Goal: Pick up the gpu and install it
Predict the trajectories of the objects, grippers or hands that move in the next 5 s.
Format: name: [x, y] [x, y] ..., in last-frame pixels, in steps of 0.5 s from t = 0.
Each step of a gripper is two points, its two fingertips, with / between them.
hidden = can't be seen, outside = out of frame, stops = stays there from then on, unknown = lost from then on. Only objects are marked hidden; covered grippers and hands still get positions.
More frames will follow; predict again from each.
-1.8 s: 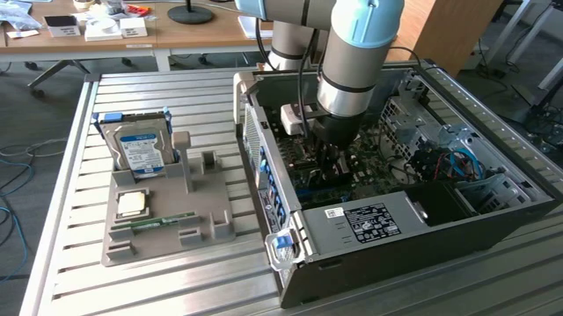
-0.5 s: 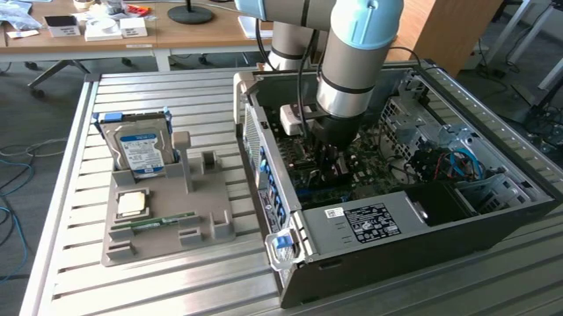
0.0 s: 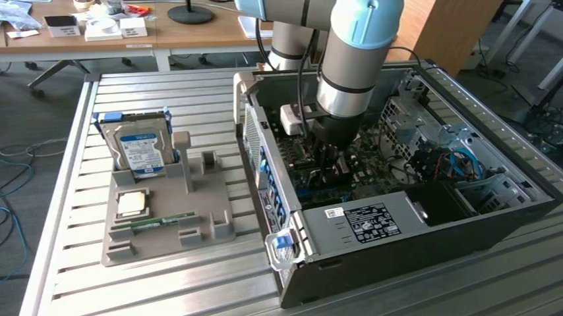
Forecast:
gripper: [318, 171]/[324, 183] [318, 171]/[324, 183] [319, 169]/[325, 181] [320, 166]/[325, 178] [321, 161]/[327, 174] [322, 157]/[328, 170] [324, 151]/[330, 164] [325, 145]/[332, 158] [327, 139]/[334, 151] stops

